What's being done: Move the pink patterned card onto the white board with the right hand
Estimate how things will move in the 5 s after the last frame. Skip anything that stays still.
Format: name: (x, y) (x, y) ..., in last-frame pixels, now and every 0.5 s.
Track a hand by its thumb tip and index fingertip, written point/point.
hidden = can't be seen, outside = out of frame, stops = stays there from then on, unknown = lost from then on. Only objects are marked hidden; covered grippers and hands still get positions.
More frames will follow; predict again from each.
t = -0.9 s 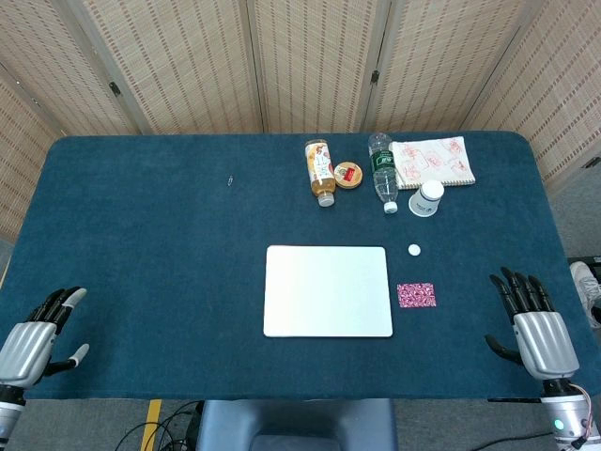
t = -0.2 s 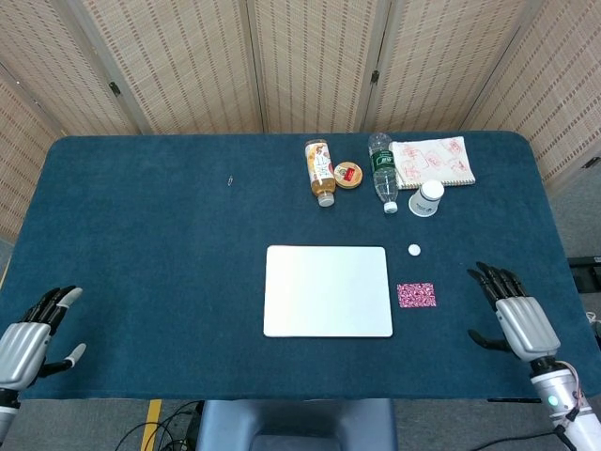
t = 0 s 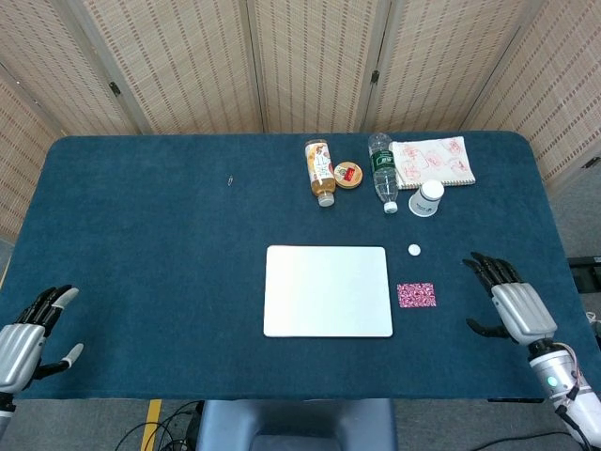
pink patterned card: (416, 295) (416, 295) (416, 295) (416, 295) (416, 295) (416, 295) (416, 295) (415, 295) (414, 293) (401, 285) (371, 281)
left robot hand: (82, 345)/(77, 289) (81, 345)/(76, 289) (81, 345)/(75, 289) (80, 346)/(74, 291) (79, 346)/(72, 290) (76, 346)/(70, 289) (75, 345)/(69, 289) (75, 345)/(67, 290) (75, 346)/(68, 290) (75, 346)/(69, 290) (68, 346)/(60, 289)
right robot hand: (467, 319)/(463, 260) (463, 309)/(451, 263) (439, 311)/(427, 269) (436, 316)/(425, 277) (429, 315)/(418, 280) (424, 311)/(413, 281) (422, 310)/(412, 282) (420, 309)/(411, 282) (419, 306)/(411, 279) (410, 298)/(399, 272) (379, 294)/(368, 268)

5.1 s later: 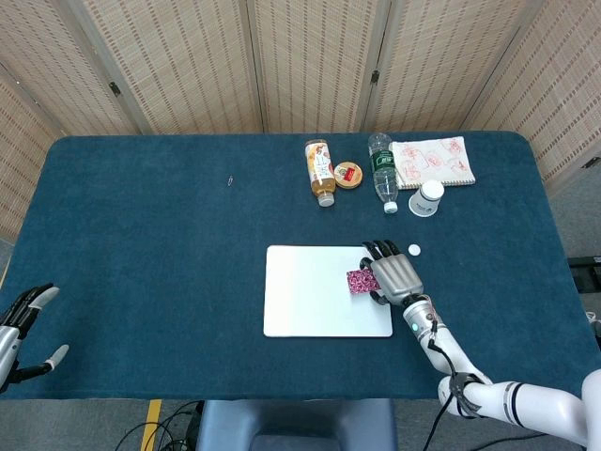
small white round magnet: (414, 250) (414, 250) (414, 250) (414, 250) (414, 250) (414, 250) (414, 250) (412, 248) (390, 262) (373, 275) (367, 279)
left robot hand: (67, 346)/(58, 288) (66, 346)/(57, 288) (75, 346)/(68, 290) (77, 344)/(71, 289) (76, 343)/(70, 288) (75, 343)/(68, 287) (74, 342)/(67, 287) (75, 341)/(68, 286) (75, 344)/(69, 287) (72, 344)/(64, 287) (70, 344)/(61, 287)
right robot hand: (372, 293)/(362, 268) (377, 295)/(362, 250) (419, 277)/(413, 248) (430, 262)/(427, 238) (421, 260)/(418, 239) (416, 259)/(413, 242) (414, 258)/(412, 242) (412, 257)/(409, 242) (390, 270)/(387, 255) (374, 282)/(369, 267) (371, 287)/(362, 266)

